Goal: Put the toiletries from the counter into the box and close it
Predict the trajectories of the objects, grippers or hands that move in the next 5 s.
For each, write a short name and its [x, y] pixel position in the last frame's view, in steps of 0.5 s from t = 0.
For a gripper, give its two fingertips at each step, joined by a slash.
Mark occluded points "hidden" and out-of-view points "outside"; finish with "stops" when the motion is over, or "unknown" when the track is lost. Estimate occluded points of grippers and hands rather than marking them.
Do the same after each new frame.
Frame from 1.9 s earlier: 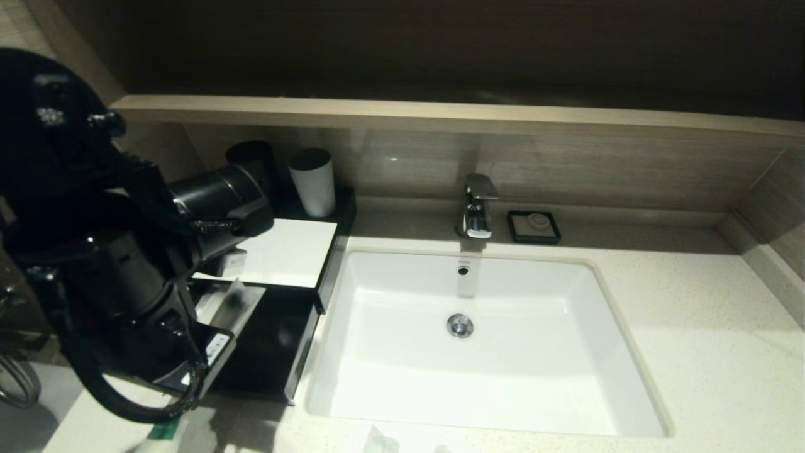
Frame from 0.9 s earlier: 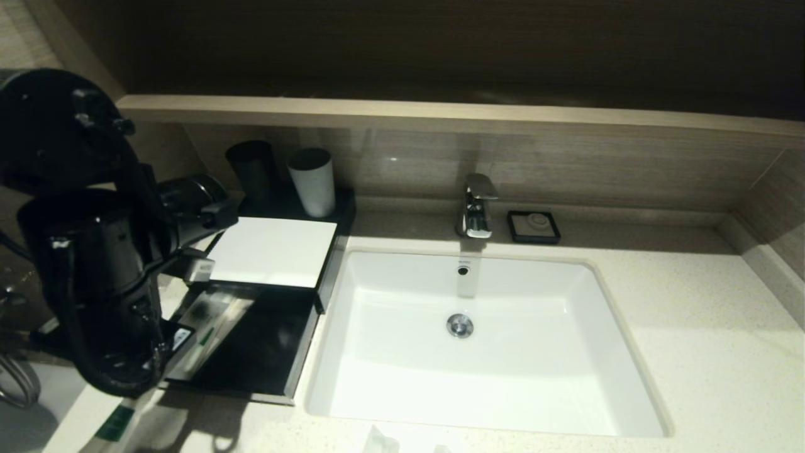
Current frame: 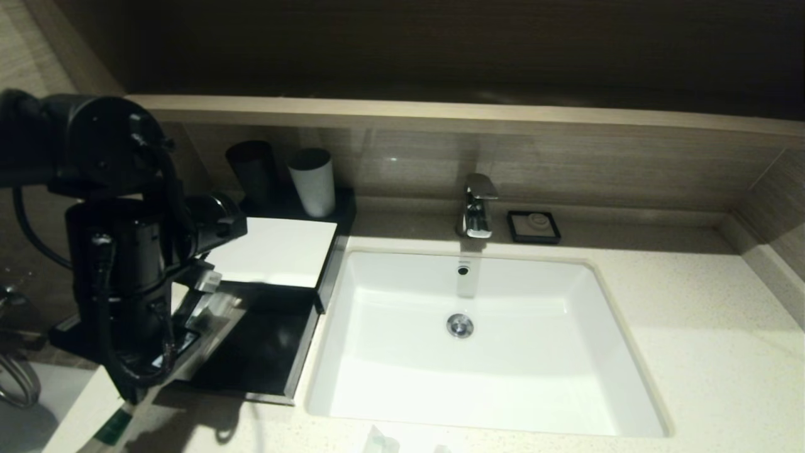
wrapped toothbrush with green label: [121, 419] [132, 416] [140, 413] [142, 411] [141, 410] [147, 408] [156, 400] [165, 391] [172, 384] [181, 375] [193, 363]
robot's left gripper: [131, 396]/[133, 397] [142, 396]/[145, 397] [149, 392]/[151, 393] [155, 390]/[157, 391] [151, 390]/[153, 390] [157, 388]/[159, 389] [167, 380]/[168, 381] [179, 370]/[181, 370] [188, 363]/[189, 364] [195, 357]/[197, 357] [202, 345]/[204, 346]

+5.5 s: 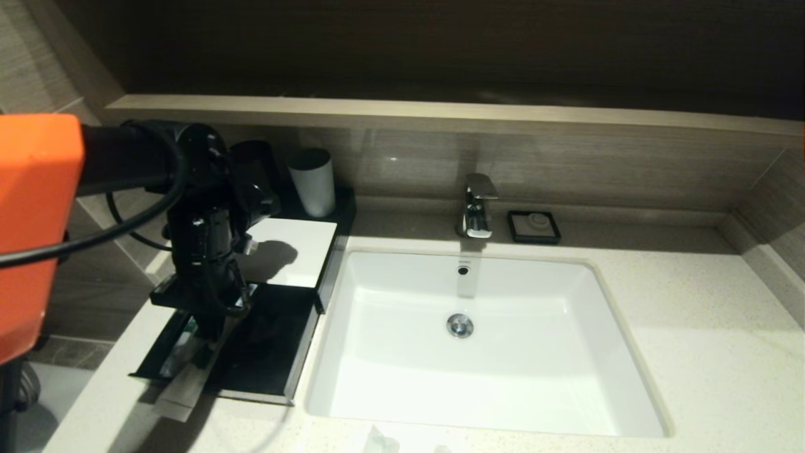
wrapped toothbrush with green label: [204, 352] [209, 346] [215, 339] [219, 335] stops
robot's left gripper: [211, 337]/[212, 337] [219, 328]/[221, 329] [225, 321]/[227, 321] [216, 318]/[233, 320] [192, 313]/[245, 319] [179, 321]/[232, 326] [204, 337]/[206, 337] [202, 350]/[204, 350] [194, 363]/[196, 363] [193, 368]/[195, 369] [196, 369]/[198, 370]

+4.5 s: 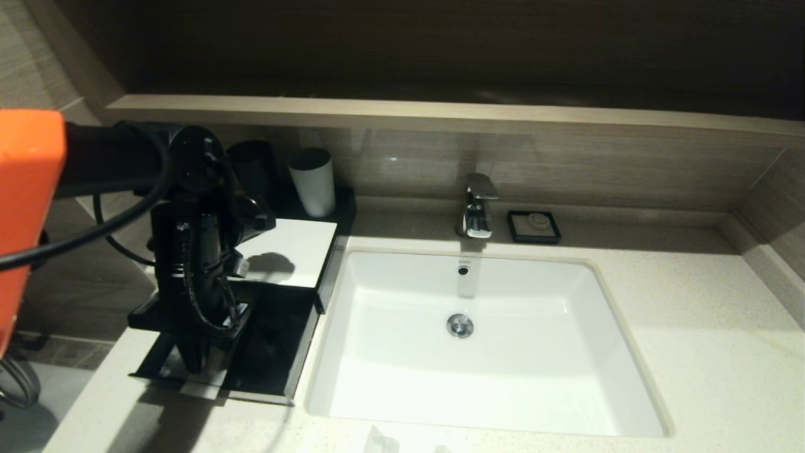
robot's left gripper: [194, 368]/[196, 369] [196, 369]/[198, 370] [201, 370]/[203, 370] [202, 372]/[204, 372] [207, 370]/[208, 370] [207, 367]/[209, 367] [214, 355]/[216, 355] [224, 339]/[226, 339] [217, 328]/[219, 328] [227, 324]/[229, 324] [269, 339]/[271, 339]

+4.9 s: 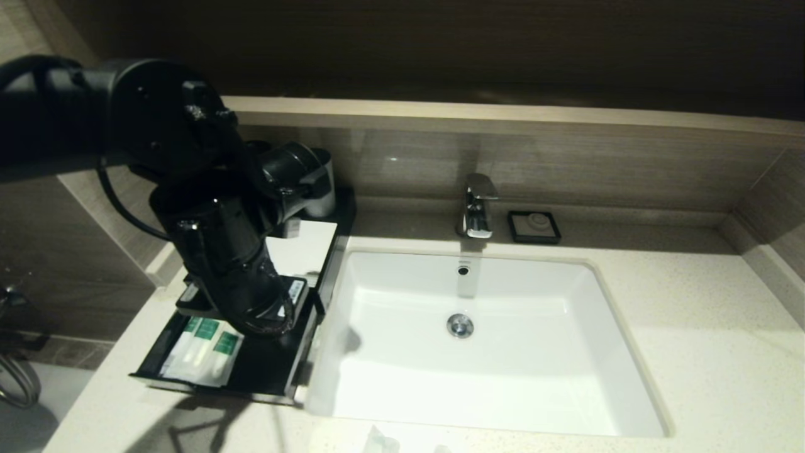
robot's left gripper: [262, 335]/[264, 335] [316, 374]/[318, 374] [350, 413]/[352, 414] [369, 430]/[372, 431] [367, 429]/[382, 438] [352, 420]/[407, 452] [348, 418]/outside [346, 414]/outside [334, 422]/outside [334, 425]/outside [331, 435]/outside

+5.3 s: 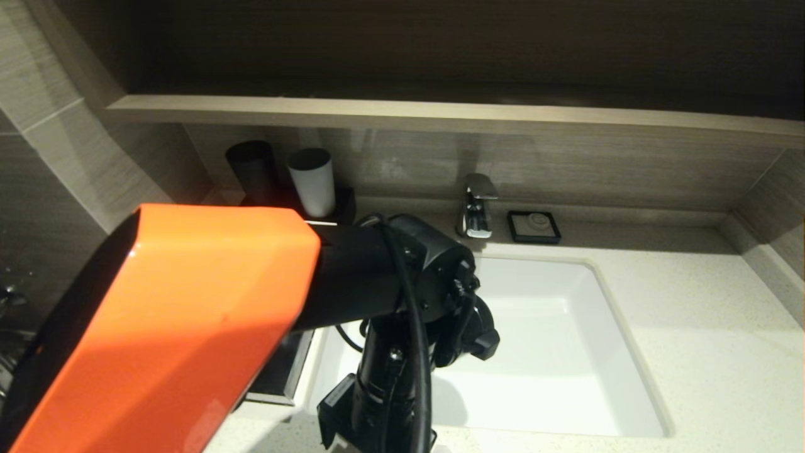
robot's left gripper: [329, 439]/outside outside outside outside [380, 444]/[382, 446] [361, 429]/outside [352, 429]/outside [350, 430]/outside [347, 430]/outside [365, 445]/outside outside

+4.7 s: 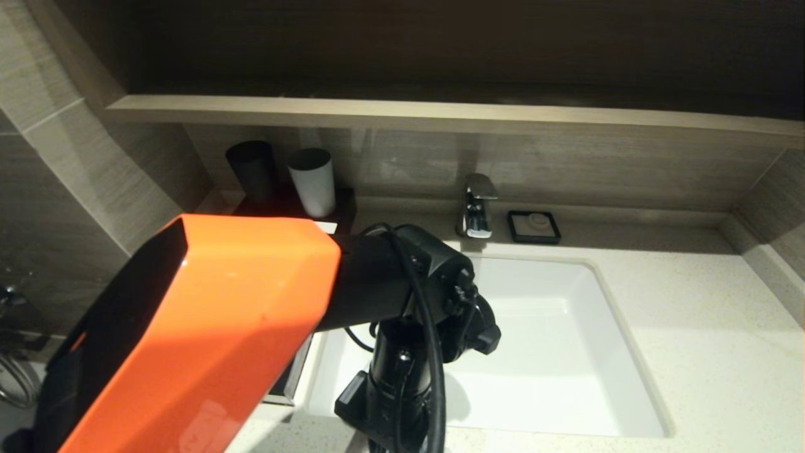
small translucent toiletry packet: [380, 452] [379, 451] [370, 429] [338, 367] [308, 332] [283, 318] [279, 330] [277, 340] [279, 341] [283, 333] [286, 322]
robot's left gripper: outside outside [368, 403]/[369, 404] [337, 335]/[339, 336] [303, 302]/[305, 302] [279, 300]/[280, 300] [268, 315]/[270, 315] [272, 324]/[273, 324] [277, 326]/[278, 326] [284, 319]/[286, 320] [285, 310]/[287, 310]

